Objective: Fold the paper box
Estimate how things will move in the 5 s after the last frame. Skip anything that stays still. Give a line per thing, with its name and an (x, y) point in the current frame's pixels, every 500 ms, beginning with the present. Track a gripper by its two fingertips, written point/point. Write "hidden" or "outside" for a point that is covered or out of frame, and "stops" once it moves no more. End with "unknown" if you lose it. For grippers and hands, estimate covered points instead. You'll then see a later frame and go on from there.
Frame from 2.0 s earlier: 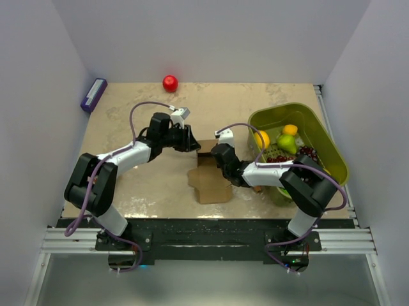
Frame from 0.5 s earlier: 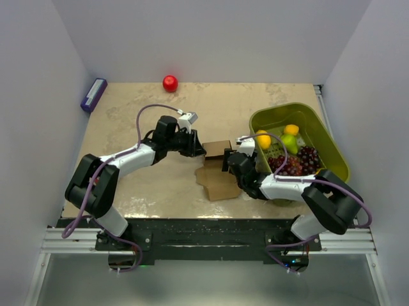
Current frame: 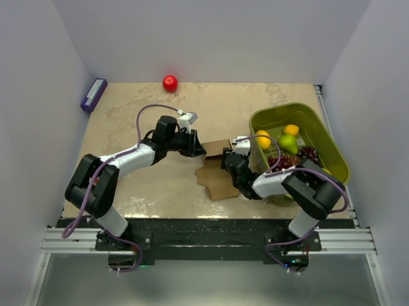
brown cardboard box: (218, 171) (216, 166) (214, 167) (212, 169) (214, 178) (215, 183) (215, 181) (217, 173) (211, 159) (206, 155) (216, 182)
robot's left gripper: (202, 152)/(206, 153) (202, 152)/(206, 153) (195, 149)/(204, 153) (195, 138)/(205, 150) (194, 140)/(204, 153) (196, 147)/(204, 158) (200, 153)/(201, 154) (199, 154)/(199, 154) (176, 147)/(176, 147) (177, 145)/(177, 145) (192, 153)/(192, 153)
robot's right gripper: (225, 155)/(237, 155) (230, 153)/(231, 153) (227, 152)/(227, 152) (222, 146)/(223, 146) (220, 158)/(221, 157) (220, 161)/(221, 160) (215, 162)/(225, 158) (217, 148)/(238, 144) (239, 123)/(261, 125) (234, 134)/(253, 133) (215, 158)/(231, 150)

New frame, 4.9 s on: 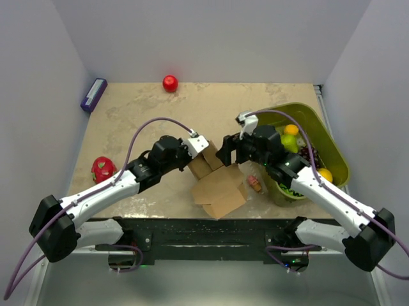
brown cardboard box: (217, 182) (217, 184) (217, 187) (217, 189) (214, 191) (219, 190) (219, 187) (213, 172) (209, 166) (214, 157) (223, 146)
robot's left gripper: (192, 152)/(192, 152) (194, 155)/(194, 155) (194, 155)/(194, 155) (192, 157)/(192, 157) (191, 157)/(191, 157) (194, 157)/(194, 157) (191, 158)/(191, 158) (182, 155)/(182, 155) (177, 151)/(177, 151) (176, 145)/(176, 145) (170, 134)/(185, 142)
robot's right gripper: (217, 153)/(234, 146) (209, 161)/(223, 153) (214, 158)/(219, 156) (215, 159)/(216, 159) (213, 159)/(214, 159) (216, 160)/(225, 158) (212, 160)/(229, 157) (225, 161)/(246, 161) (226, 163)/(244, 167) (228, 166)/(232, 168) (234, 146)/(234, 146)

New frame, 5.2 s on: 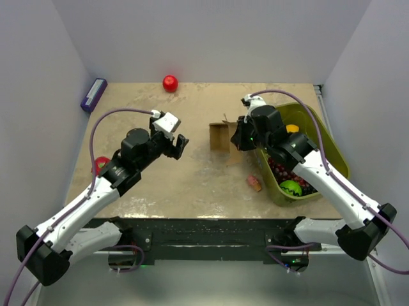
brown cardboard box: (227, 140) (214, 163) (211, 172) (210, 176) (213, 179) (200, 166) (183, 160) stops
robot's left gripper: (172, 128)/(188, 139) (187, 138)/(196, 154) (194, 146)/(199, 163) (203, 161)/(203, 167) (205, 164)/(205, 164) (191, 150)/(191, 150) (166, 149)/(166, 149) stops
robot's right gripper: (233, 139)/(233, 139) (226, 158)/(226, 158) (219, 166)/(219, 166) (219, 167)/(219, 167) (219, 169)/(220, 167) (214, 165)/(229, 153) (215, 176)/(231, 168) (233, 182)/(246, 175) (243, 182)/(256, 177) (247, 184)/(259, 179) (248, 184)/(257, 182)

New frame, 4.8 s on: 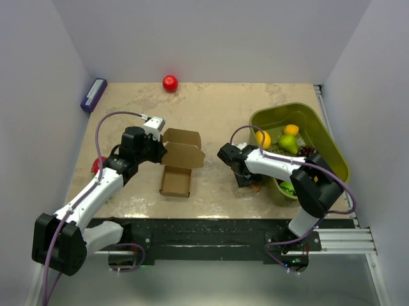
pink toy ice cream cone: (254, 184) (250, 184) (232, 172) (208, 155) hidden hidden hidden (183, 178) stops
robot's right gripper: (248, 184)/(258, 181) (247, 184)/(255, 181) (229, 171)/(237, 167) (198, 163)/(205, 157) (181, 182)/(187, 175) (181, 185)/(187, 179) (179, 188)/(190, 177) (180, 169)/(195, 155) (198, 160)/(213, 151) (197, 161)/(211, 153) (202, 158)/(204, 157)

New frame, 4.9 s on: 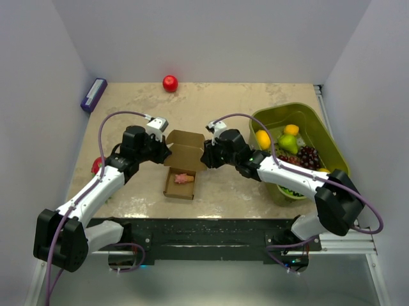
brown cardboard box: (183, 164) (184, 161) (201, 151) (207, 150) (208, 153) (209, 163) (211, 167) (211, 173) stops
pink toy ice cream cone: (183, 178) (185, 176) (203, 168) (209, 171) (211, 173) hidden (210, 165) (211, 169) stops
robot's left gripper: (171, 152)/(171, 152) (171, 150)/(171, 150) (188, 140)/(188, 140) (196, 139)/(196, 139) (196, 142)/(196, 142) (198, 154)/(198, 154) (199, 160)/(199, 160) (195, 164)/(200, 165) (189, 170)/(199, 173) (179, 175)/(192, 180) (174, 158)/(190, 163)
robot's right gripper: (201, 159)/(206, 157) (201, 156)/(201, 156) (216, 143)/(216, 143) (221, 142)/(221, 142) (221, 146)/(221, 146) (222, 157)/(224, 157) (220, 164)/(229, 164) (219, 168)/(237, 168) (219, 174)/(237, 173) (222, 180)/(241, 174) (232, 168)/(254, 162)

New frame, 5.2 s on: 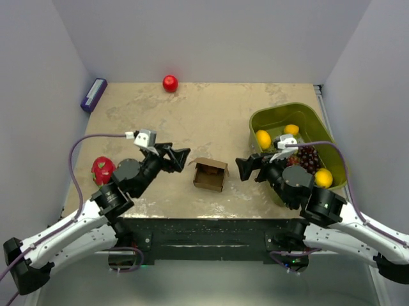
robot's left gripper: (173, 144)/(190, 149) (191, 135)/(205, 140) (191, 148)/(203, 152) (188, 160)/(199, 163) (188, 165)/(197, 168) (186, 171)/(195, 174) (190, 165)/(198, 167) (190, 170)/(199, 173) (189, 170)/(199, 173) (189, 162)/(201, 166) (187, 163)/(200, 166)
robot's right gripper: (236, 158)/(259, 152) (219, 142)/(234, 138) (212, 155)/(223, 153) (211, 162)/(222, 160) (209, 170)/(218, 168) (208, 173)/(217, 172) (217, 174)/(227, 173) (221, 181)/(231, 180) (220, 180)/(230, 179) (219, 175)/(228, 175) (224, 178)/(226, 178)

